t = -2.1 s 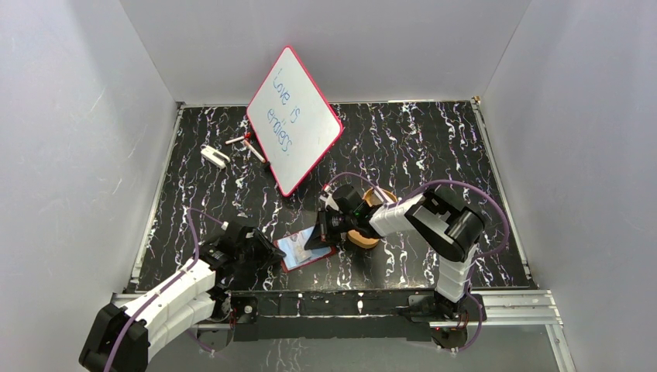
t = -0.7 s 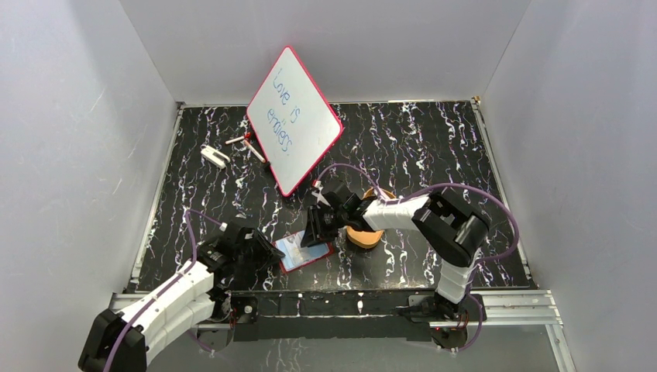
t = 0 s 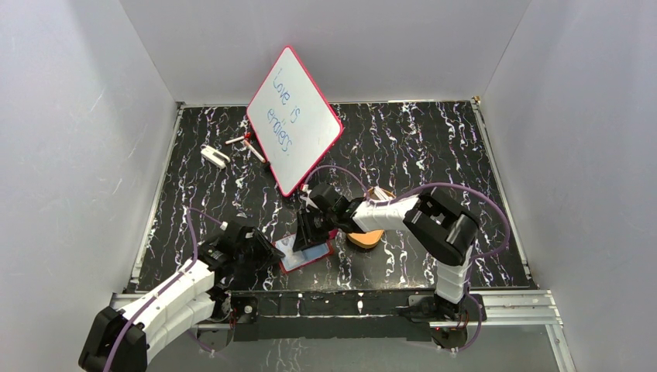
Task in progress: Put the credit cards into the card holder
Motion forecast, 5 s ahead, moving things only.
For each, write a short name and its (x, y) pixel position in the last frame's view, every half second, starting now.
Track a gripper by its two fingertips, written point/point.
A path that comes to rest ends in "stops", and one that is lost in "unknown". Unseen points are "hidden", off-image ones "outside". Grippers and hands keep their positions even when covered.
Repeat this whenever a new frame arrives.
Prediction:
robot's left gripper: (279, 258)/(283, 254) (279, 258)/(283, 254) (273, 258)/(278, 253) (276, 246)/(282, 241) (279, 252)/(284, 247) stops
robot's right gripper: (293, 249)/(299, 248) (294, 251)/(300, 250) (305, 243)/(311, 242) (310, 248)/(316, 247) (304, 252)/(310, 251) (296, 255)/(302, 254) (307, 245)/(315, 243) (308, 250)/(316, 248) (302, 253)/(309, 251) (295, 253)/(302, 251) (300, 246)/(307, 244)

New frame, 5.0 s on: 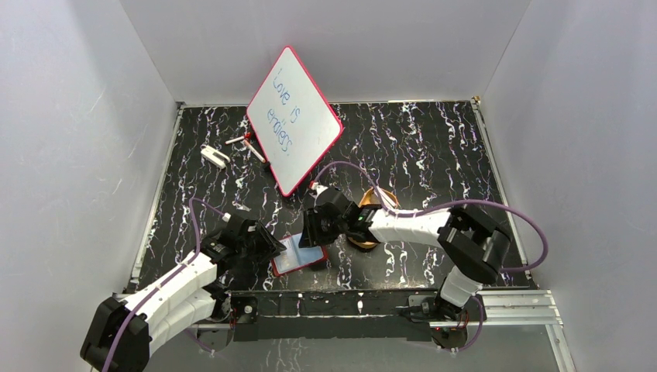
robot's right gripper: (300, 245)/(307, 243) (307, 247)/(315, 245) (305, 251)/(313, 249) (296, 254)/(303, 253) (301, 242)/(309, 241) (305, 246)/(314, 245) (307, 247)/(316, 246) (307, 246)/(316, 245) (307, 247)/(316, 246) (299, 252)/(307, 252) (289, 261)/(296, 259)

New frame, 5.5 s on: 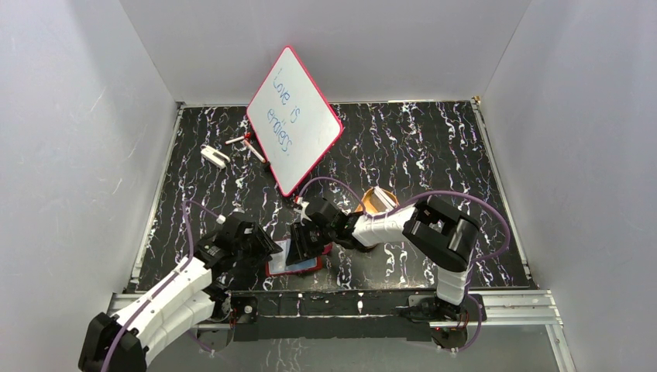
robot's left gripper: (272, 257)/(281, 249) (280, 259)/(289, 248) (285, 256)/(289, 253) (289, 256)/(290, 256) (288, 257)/(289, 256) (286, 257)/(287, 256) (279, 251)/(282, 249) (285, 243)/(292, 239) (298, 263)/(306, 259) (282, 265)/(292, 261) (272, 245)/(281, 240)
robot's right gripper: (286, 262)/(294, 261) (286, 261)/(293, 260) (286, 261)/(293, 260) (286, 260)/(294, 258) (290, 252)/(299, 252) (295, 254)/(301, 254) stops

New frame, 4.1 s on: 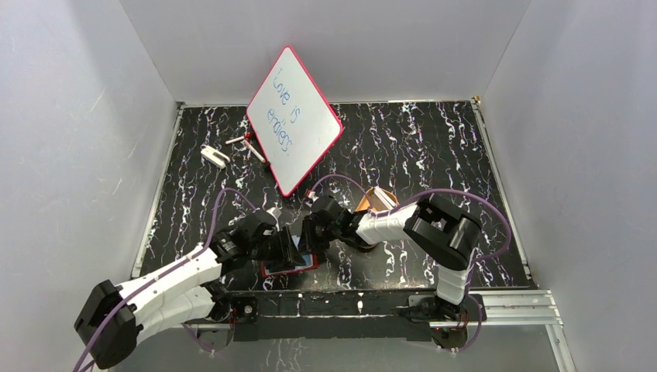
silver credit card: (382, 199) (382, 199) (382, 199) (382, 199) (382, 200) (382, 203) hidden hidden (379, 202) (376, 207) (367, 224)
robot's left gripper: (295, 267)/(304, 263) (275, 261)/(285, 256) (280, 245)/(288, 240) (275, 253)/(282, 249) (269, 242)/(276, 237) (272, 248)/(281, 243) (274, 252)/(282, 247) stops
robot's right gripper: (296, 253)/(296, 253) (296, 253)/(296, 253) (296, 253)/(296, 253) (305, 251)/(311, 250) (362, 184)/(374, 183) (378, 202)/(405, 198) (382, 207)/(406, 202) (385, 208)/(408, 203) (390, 203)/(407, 199) (394, 202)/(399, 201) (383, 203)/(404, 198)

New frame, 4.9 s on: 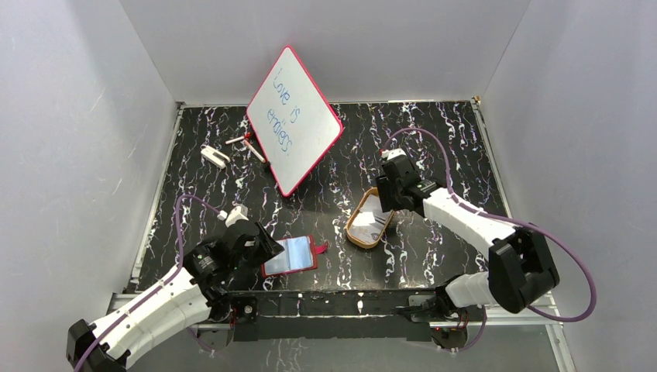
silver credit card: (368, 224) (366, 227) (365, 227) (366, 224) (366, 221) (361, 217) (345, 213) (330, 209) (317, 211) (313, 213) (309, 216)
robot's left gripper: (274, 253)/(282, 248) (274, 253)/(282, 248) (274, 255)/(282, 250) (274, 256)/(282, 251) (274, 256)/(282, 251) (273, 256)/(281, 251) (270, 243)/(278, 238) (290, 224)/(295, 219) (306, 214)/(311, 213) stops
robot's right gripper: (386, 204)/(403, 200) (368, 213)/(383, 207) (357, 229)/(375, 218) (364, 226)/(376, 219) (371, 219)/(372, 218) (373, 218)/(373, 218) (372, 205)/(372, 205) (340, 201)/(340, 201) (322, 206)/(322, 206) (319, 210)/(319, 210) (317, 219)/(319, 215)

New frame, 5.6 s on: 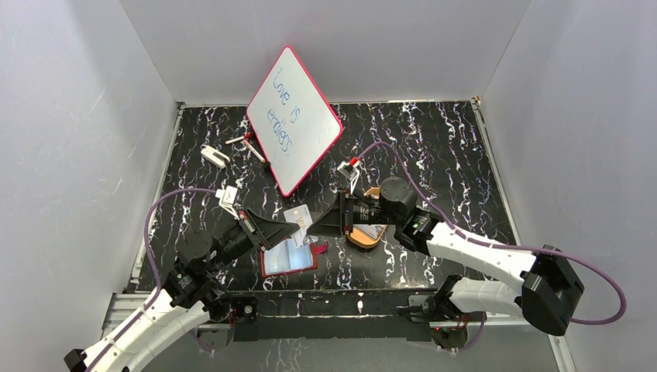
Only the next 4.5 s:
silver credit card: (300, 225) (299, 233) (298, 246) (297, 253) (295, 254) (292, 253) (290, 252) (288, 254) (287, 255) (293, 251)
robot's left gripper: (299, 225)/(299, 225) (283, 234)/(291, 229) (253, 257)/(260, 249) (248, 264)/(254, 256) (250, 267)/(255, 260) (253, 267)/(258, 260) stops
robot's right gripper: (307, 229)/(308, 227) (307, 229)/(307, 229) (304, 254)/(304, 254) (300, 257)/(300, 257) (296, 256)/(296, 256) (294, 257)/(294, 257) (293, 253)/(293, 253) (289, 256)/(289, 256) (289, 257)/(289, 257) (296, 254)/(296, 254)

